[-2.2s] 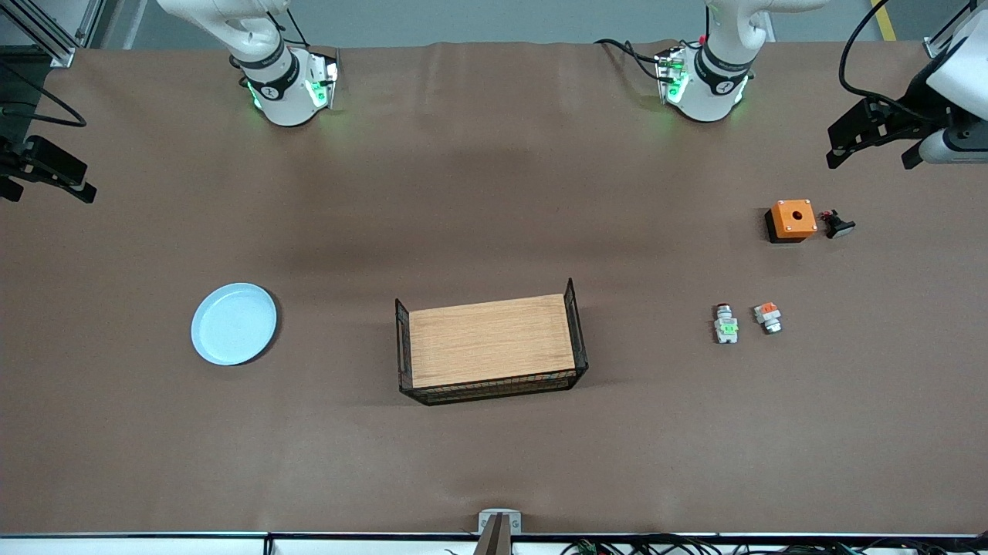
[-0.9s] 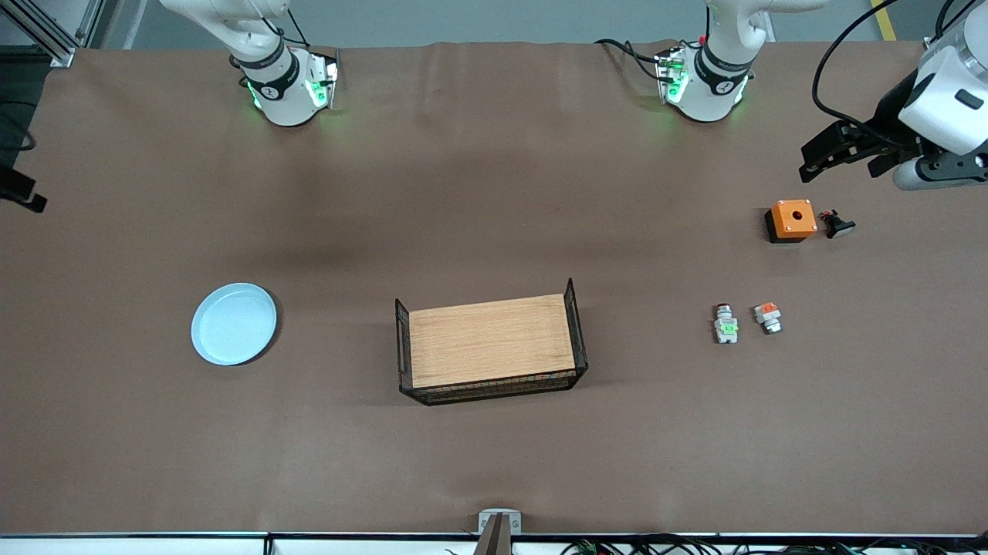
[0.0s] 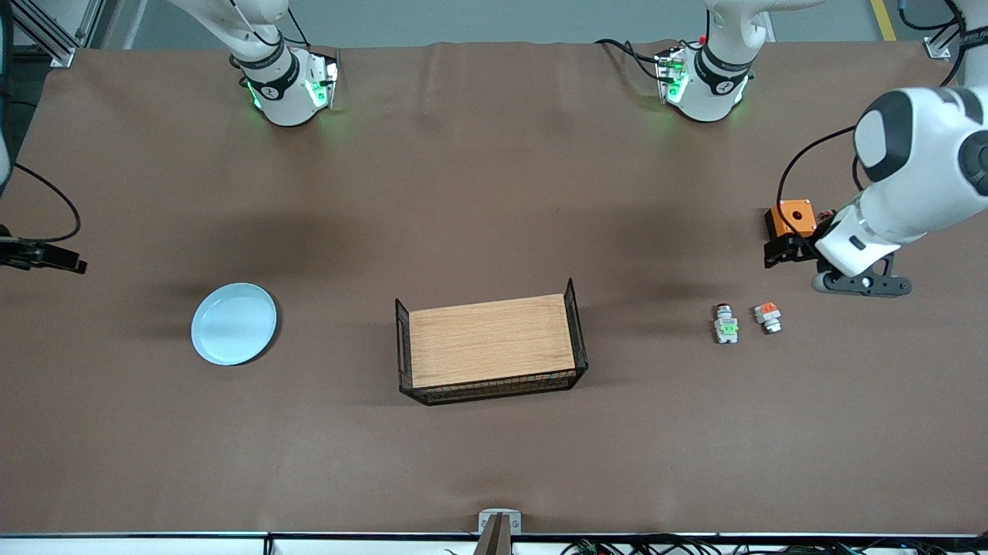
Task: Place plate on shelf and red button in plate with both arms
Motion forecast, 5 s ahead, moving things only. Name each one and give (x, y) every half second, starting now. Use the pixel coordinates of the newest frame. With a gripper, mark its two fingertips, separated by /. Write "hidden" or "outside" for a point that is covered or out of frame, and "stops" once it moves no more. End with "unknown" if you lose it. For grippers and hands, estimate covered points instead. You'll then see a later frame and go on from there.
light blue plate: (235, 324) (235, 324) (235, 324) (235, 324) (235, 324) (235, 324) (235, 324) (233, 322) (227, 283) (276, 238) (339, 194)
red button with white-green body: (726, 324) (726, 324) (726, 324) (726, 324) (726, 324) (726, 324) (733, 324) (762, 308) (771, 307) (773, 301) (775, 294)
robot's left gripper: (767, 265)/(816, 268) (738, 295)/(782, 300) (724, 309)/(766, 314) (713, 314)/(754, 319) (707, 321)/(747, 326) (712, 323)/(741, 327) (723, 324)/(740, 326) (754, 304)/(774, 306) stops
robot's right gripper: (32, 265)/(83, 268) (89, 289)/(135, 291) (132, 309)/(174, 311) (157, 310)/(193, 312) (175, 318)/(204, 320) (189, 319)/(205, 320) (196, 320)/(198, 320) (192, 319)/(194, 319) (177, 278)/(179, 278) (207, 194)/(209, 194) (291, 130)/(293, 131)

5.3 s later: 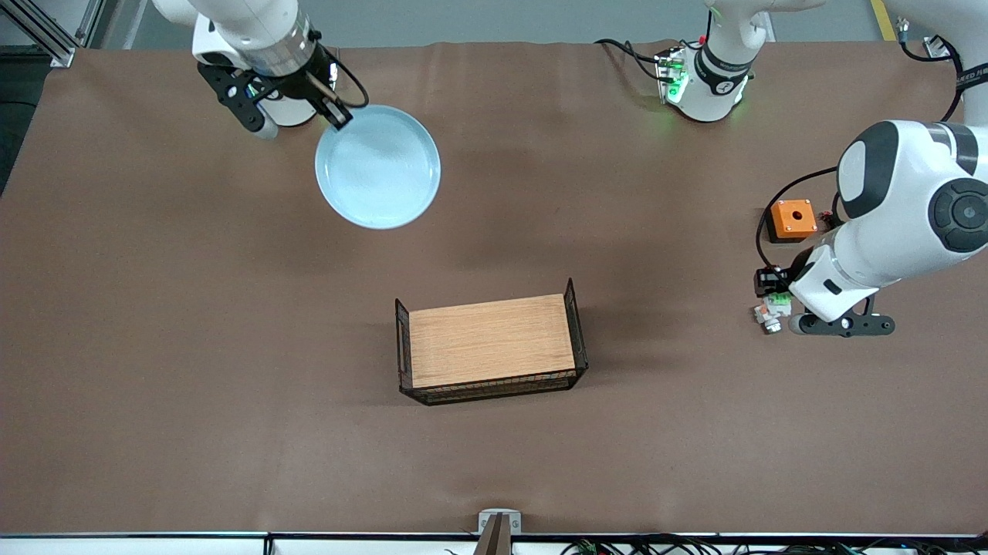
light blue plate: (377, 166) (449, 220) (461, 261) (463, 300) (470, 324) (473, 331) stops
red button with white-green body: (776, 290) (781, 279) (727, 273) (663, 267) (626, 274) (608, 283) (587, 291) (552, 300) (517, 310) (499, 323) (488, 327)
robot's left gripper: (760, 293)/(782, 294) (762, 284)/(784, 278) (733, 268)/(747, 250) (656, 276)/(662, 253) (625, 293)/(625, 269) (613, 296)/(611, 272) (584, 309)/(582, 285) (544, 313)/(543, 292) (511, 322)/(511, 302) (497, 337)/(499, 317) (484, 341)/(487, 323)
robot's right gripper: (340, 122)/(341, 123) (431, 171)/(431, 173) (454, 220)/(455, 221) (452, 251)/(453, 253) (461, 278)/(461, 279) (463, 284)/(463, 287) (461, 274)/(466, 302) (428, 235)/(442, 281) (317, 188)/(346, 234) (176, 181)/(220, 214) (127, 178)/(182, 197)

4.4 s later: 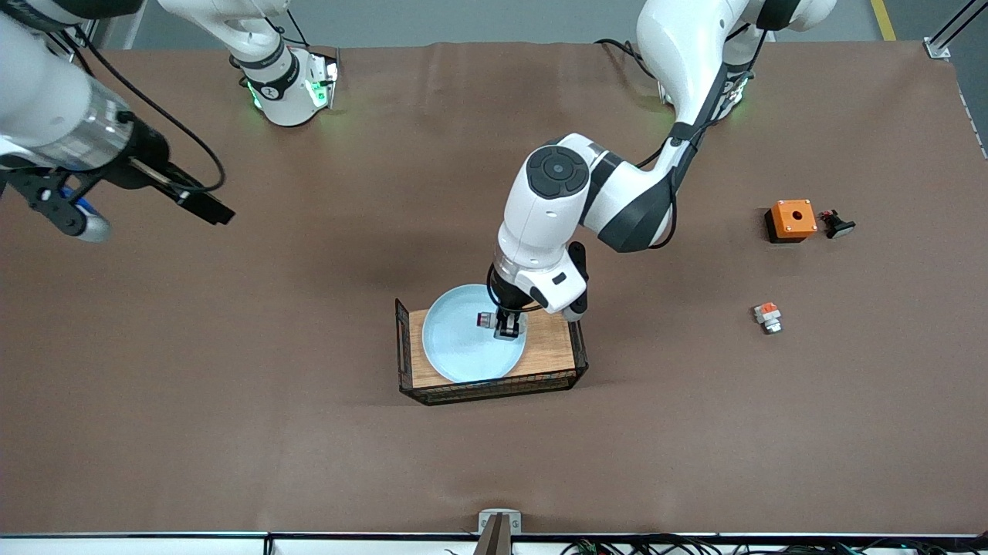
robot's left gripper: (498, 336)/(500, 316) (485, 342)/(488, 323) (486, 333)/(489, 314) (491, 330)/(494, 310) (500, 340)/(509, 298) (573, 328)/(594, 282) (675, 309)/(721, 280) (779, 282)/(838, 278) (833, 280)/(891, 278) (827, 238)/(891, 239) (817, 188)/(879, 191)
robot's right gripper: (186, 181)/(228, 216) (130, 179)/(184, 199) (72, 179)/(133, 188) (60, 177)/(123, 184) (55, 178)/(119, 184) (39, 176)/(103, 183) (38, 174)/(102, 181) (37, 174)/(101, 182) stops

